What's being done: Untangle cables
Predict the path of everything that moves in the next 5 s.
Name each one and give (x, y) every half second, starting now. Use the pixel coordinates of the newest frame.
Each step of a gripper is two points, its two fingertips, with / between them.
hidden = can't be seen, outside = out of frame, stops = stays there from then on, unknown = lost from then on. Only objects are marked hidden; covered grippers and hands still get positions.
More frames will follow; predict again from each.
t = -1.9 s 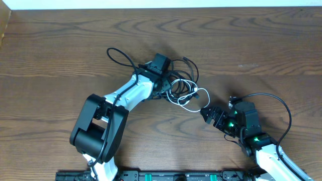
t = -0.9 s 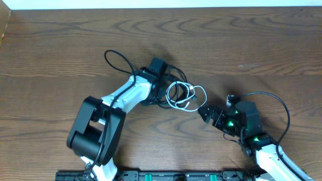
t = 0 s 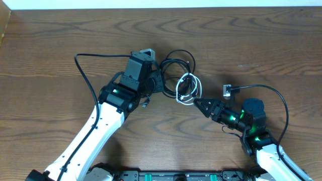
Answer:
black cable: (176, 75) (184, 77) (179, 73) (167, 67) (179, 75) (190, 83) (185, 77) (181, 71) (180, 67) (189, 71) (187, 76)
white cable: (189, 89) (194, 90) (195, 90) (194, 89) (193, 100) (192, 110) (189, 103) (186, 97) (186, 94) (192, 97) (190, 100)
robot's left gripper: (163, 77)/(164, 77) (174, 73)/(175, 73) (169, 69)/(170, 69) (142, 57)/(143, 57) (149, 59)/(150, 59) (175, 72)/(176, 72) (176, 67)/(177, 68) (166, 56)/(167, 56) (168, 58)/(169, 57) (176, 62)/(176, 62) (175, 63)/(176, 62)
robot's right gripper: (195, 100)/(201, 104) (200, 101)/(201, 103) (210, 103)/(210, 103) (234, 94)/(234, 94) (242, 76)/(242, 75) (222, 87)/(224, 85) (203, 103)/(205, 102) (201, 107)/(204, 105) (189, 109)/(193, 103) (185, 104)/(185, 104) (180, 109)/(180, 109)

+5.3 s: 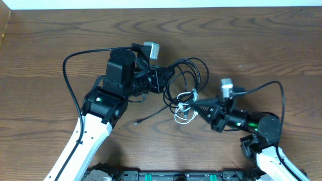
black cable: (183, 84) (188, 90) (181, 83) (174, 76) (175, 76) (180, 77) (184, 76) (188, 74) (187, 75) (184, 84) (187, 86)
white cable: (186, 106) (186, 107) (185, 98) (182, 91) (186, 88) (191, 89) (195, 93) (198, 97) (196, 98) (197, 96) (202, 95)
robot's left gripper: (174, 71)/(175, 71) (188, 84)/(188, 84) (180, 75)/(181, 75) (165, 64)/(165, 63) (164, 64)/(164, 63) (172, 68)/(172, 67) (181, 74)/(182, 73) (190, 59)/(190, 59) (179, 56)/(179, 56) (177, 76)/(178, 76) (179, 78)/(179, 78)
robot's right gripper: (192, 103)/(192, 103) (198, 89)/(199, 89) (197, 91)/(200, 86) (197, 90)/(201, 96) (197, 94)/(197, 97) (200, 92)/(200, 96) (203, 92)/(204, 96) (203, 102)/(204, 105) (202, 95)/(203, 96) (202, 84)/(202, 84) (222, 82)/(222, 82)

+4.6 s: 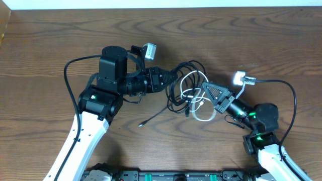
black cable: (184, 86) (190, 85) (200, 87) (203, 88) (191, 79) (186, 76) (188, 78) (193, 83) (197, 87) stops
white cable: (197, 96) (206, 94) (218, 92) (217, 92) (204, 87) (200, 84) (200, 86) (203, 91) (206, 94) stops
robot's left gripper: (177, 76)/(177, 76) (180, 81)/(181, 81) (181, 80)/(182, 80) (206, 96)/(206, 97) (189, 75)/(190, 75) (180, 69)/(181, 69) (185, 73)/(186, 73) (191, 79)/(192, 79) (196, 84)/(196, 84) stops
robot's right gripper: (204, 84)/(204, 84) (229, 85)/(229, 85) (227, 78)/(227, 78) (215, 82)/(215, 82) (211, 87)/(211, 87) (208, 94)/(212, 96) (211, 87)/(217, 89) (203, 90)/(205, 90) (199, 93)/(202, 94) stops

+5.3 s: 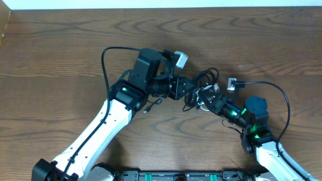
black cable: (199, 88) (200, 90) (200, 90) (195, 87) (188, 85) (187, 84) (196, 84) (201, 85) (196, 79) (197, 81) (198, 83)
white cable: (207, 96) (207, 98) (206, 98) (202, 94) (197, 92) (198, 93) (206, 96) (208, 99) (203, 93) (204, 96) (205, 98)
robot's left gripper: (197, 85)/(198, 85) (199, 87)/(200, 87) (199, 87)/(200, 87) (196, 83)/(196, 83) (183, 78)/(183, 78) (180, 81)/(181, 81) (193, 78)/(194, 78) (198, 77)/(199, 77) (190, 69)/(191, 69) stops
robot's right gripper: (199, 93)/(201, 94) (198, 95)/(198, 95) (197, 90)/(197, 90) (194, 95)/(194, 95) (205, 92)/(205, 92) (218, 87)/(219, 88) (216, 90)/(217, 92) (216, 95)/(217, 96) (218, 91)/(220, 93) (216, 89)/(219, 90) (208, 91)/(213, 89)

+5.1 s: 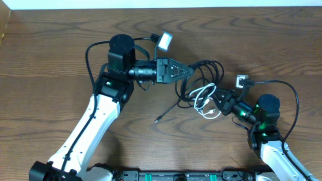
black cable: (198, 83) (198, 81) (198, 76) (192, 77) (189, 76) (190, 81) (189, 82) (188, 83) (188, 83) (188, 83) (189, 78)
white cable: (205, 99) (214, 96) (226, 91) (213, 94) (197, 92) (200, 98) (199, 97) (198, 97) (197, 97) (199, 91) (202, 89)
robot's left gripper: (194, 73)/(194, 73) (193, 75)/(193, 75) (184, 68)/(184, 68) (184, 68)/(184, 69) (183, 61)/(183, 61) (182, 60)/(182, 59) (182, 61)/(183, 60) (183, 62)/(183, 61) (188, 65)/(188, 65) (190, 66)/(190, 65) (188, 59)/(188, 58)
robot's right gripper: (210, 89)/(211, 89) (226, 86)/(226, 86) (249, 85)/(249, 85) (243, 79)/(251, 80) (226, 89)/(228, 87) (202, 91)/(204, 93) (206, 84)/(207, 87) (198, 87)/(199, 91) (196, 81)/(198, 84) (192, 90)/(195, 91) (197, 88)/(200, 89)

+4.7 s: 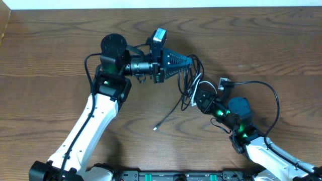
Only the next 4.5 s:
black cable: (189, 82) (189, 75) (176, 86) (166, 94) (166, 93) (168, 94) (169, 92) (169, 81) (171, 69) (177, 59)
white cable: (200, 89) (203, 88) (193, 89) (182, 88) (180, 88) (180, 89) (181, 89) (187, 82) (188, 75) (195, 70)
robot's left gripper: (191, 63)/(191, 62) (181, 55)/(181, 55) (172, 58)/(175, 57) (155, 87)/(170, 78) (142, 112)/(155, 92) (149, 115)/(160, 95) (158, 104)/(158, 104) (164, 74)/(164, 73) (171, 50)/(171, 50) (182, 56)/(182, 57)
robot's right gripper: (193, 90)/(196, 91) (203, 86)/(206, 87) (209, 87)/(211, 88) (208, 87)/(210, 88) (207, 90)/(209, 91) (205, 92)/(207, 93) (204, 93)/(206, 94) (203, 93)/(205, 94) (198, 97)/(200, 97) (197, 100)/(198, 101)

